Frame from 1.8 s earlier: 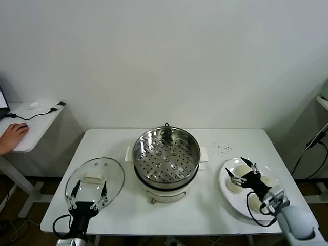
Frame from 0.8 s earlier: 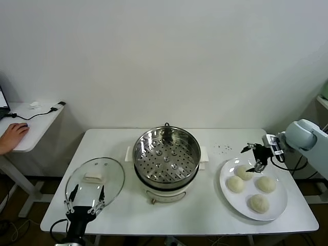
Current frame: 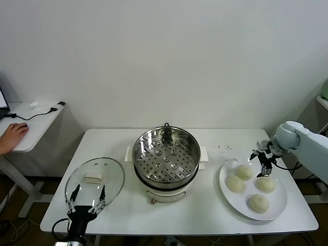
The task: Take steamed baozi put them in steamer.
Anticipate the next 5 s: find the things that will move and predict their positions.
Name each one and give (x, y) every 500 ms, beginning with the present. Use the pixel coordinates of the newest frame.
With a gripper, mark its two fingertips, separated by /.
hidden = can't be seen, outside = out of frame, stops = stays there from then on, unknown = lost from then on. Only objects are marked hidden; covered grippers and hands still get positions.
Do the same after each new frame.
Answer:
white steamed baozi: (244, 172) (244, 172) (243, 166) (242, 161) (214, 141) (179, 118) (171, 137) (169, 146) stops
robot's left gripper: (78, 185)/(103, 186) (78, 186)/(102, 186) (78, 187)/(102, 187) (77, 188)/(101, 188) (78, 188)/(102, 188) (78, 191)/(102, 191) (77, 193)/(102, 193) (77, 194)/(101, 194) (78, 195)/(102, 195) (78, 194)/(103, 194) (75, 194)/(101, 193)
robot's right gripper: (251, 160)/(257, 177) (245, 163)/(251, 180) (246, 167)/(250, 179) (242, 156)/(248, 168) (211, 115)/(223, 123) (170, 117)/(184, 120) (165, 138)/(178, 139) (161, 144)/(179, 145) (168, 131)/(187, 136) (213, 119)/(222, 138) (239, 160)/(243, 180)

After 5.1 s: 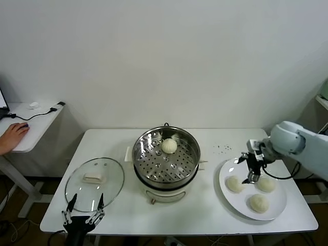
white steamed baozi: (235, 184) (235, 184) (235, 184) (231, 170) (224, 148) (217, 127) (188, 136) (159, 146) (153, 155) (153, 158) (153, 158)
robot's left gripper: (75, 194)/(101, 193) (76, 196)/(101, 195) (77, 196)/(102, 195) (77, 196)/(102, 196) (77, 197)/(102, 196) (80, 196)/(105, 196) (84, 197)/(108, 197) (89, 199)/(113, 200) (88, 198)/(112, 199) (89, 198)/(113, 199) (89, 195)/(113, 196)
robot's right gripper: (241, 166)/(244, 186) (243, 174)/(246, 193) (237, 175)/(239, 192) (237, 178)/(238, 191) (238, 171)/(239, 183) (214, 120)/(214, 131) (171, 119)/(171, 130) (157, 141)/(157, 152) (155, 151)/(156, 163) (156, 146)/(157, 163) (183, 133)/(186, 152)

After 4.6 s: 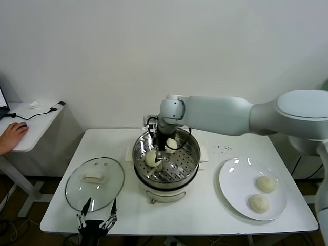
white steamed baozi: (259, 203) (259, 203) (259, 203) (259, 203) (259, 203) (256, 200) (255, 198) (241, 164) (208, 137) (179, 146) (175, 157)
robot's left gripper: (90, 198)/(114, 199) (88, 195)/(113, 195) (87, 196)/(111, 196) (86, 197)/(111, 197) (87, 198)/(112, 198) (88, 198)/(112, 198) (87, 198)/(112, 198) (88, 199)/(112, 199) (88, 199)/(113, 200) (87, 202)/(111, 202) (85, 203)/(109, 203)
robot's right gripper: (158, 143)/(159, 160) (194, 136)/(196, 155) (236, 167)/(241, 188) (257, 187)/(264, 208) (260, 193)/(268, 213) (258, 193)/(263, 207) (257, 191)/(262, 202) (240, 153)/(248, 163) (198, 126)/(211, 130) (170, 148)/(182, 148) (164, 168)/(176, 168)

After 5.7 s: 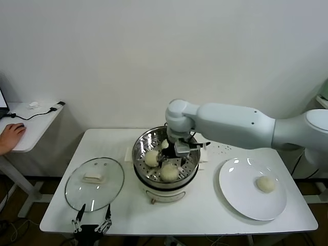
white steamed baozi: (266, 184) (266, 184) (266, 184) (266, 184) (266, 184) (265, 184) (261, 175) (248, 160) (213, 144) (184, 134) (182, 149)
robot's left gripper: (84, 204)/(108, 204) (84, 202)/(108, 202) (85, 200)/(109, 201) (84, 202)/(109, 203) (86, 204)/(110, 204) (86, 204)/(110, 205) (85, 204)/(110, 204) (88, 202)/(112, 203) (94, 201)/(118, 203) (97, 199)/(121, 201) (99, 198)/(122, 200)
robot's right gripper: (162, 164)/(183, 164) (187, 132)/(205, 142) (240, 145)/(248, 165) (266, 169)/(272, 188) (268, 173)/(273, 191) (267, 177)/(271, 192) (267, 178)/(270, 189) (251, 148)/(252, 158) (210, 117)/(211, 128) (186, 132)/(187, 143) (184, 146)/(186, 157)

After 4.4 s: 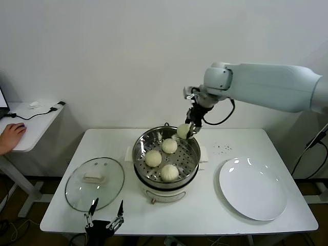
white steamed baozi: (184, 131) (182, 146) (182, 157) (183, 159) stops
robot's left gripper: (97, 199)/(121, 200) (98, 198)/(122, 200) (100, 199)/(123, 200) (100, 199)/(124, 201) (99, 199)/(122, 201) (94, 198)/(118, 201) (89, 190)/(114, 195) (86, 182)/(101, 195) (90, 176)/(94, 189) (89, 168)/(92, 180) (89, 162)/(92, 174)
robot's right gripper: (187, 128)/(189, 138) (184, 144)/(185, 154) (185, 151)/(187, 163) (185, 148)/(188, 165) (186, 130)/(188, 148) (192, 114)/(186, 133) (206, 110)/(193, 126) (238, 125)/(220, 134) (259, 143)/(240, 149) (268, 156)/(248, 160) (275, 162)/(255, 166)

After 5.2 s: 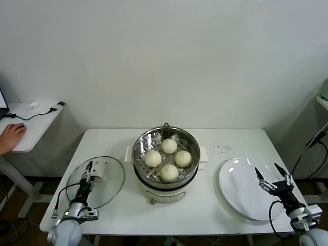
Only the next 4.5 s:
glass lid with white handle: (95, 182) (96, 180) (85, 177) (76, 174) (87, 162) (122, 152) (157, 154) (169, 155) (167, 155) (166, 155)
robot's left gripper: (90, 162)/(93, 171) (94, 164)/(95, 166) (87, 162)/(88, 163) (72, 156)/(72, 157) (81, 142)/(82, 143) (118, 132)/(119, 134) (151, 134)/(152, 135) (165, 134)/(166, 135) stops
robot's right gripper: (276, 164)/(255, 167) (278, 166)/(258, 170) (280, 166)/(260, 169) (277, 163)/(257, 166) (275, 159)/(255, 162) (274, 157)/(255, 161) (278, 159)/(258, 162) (282, 160)/(262, 163) stops

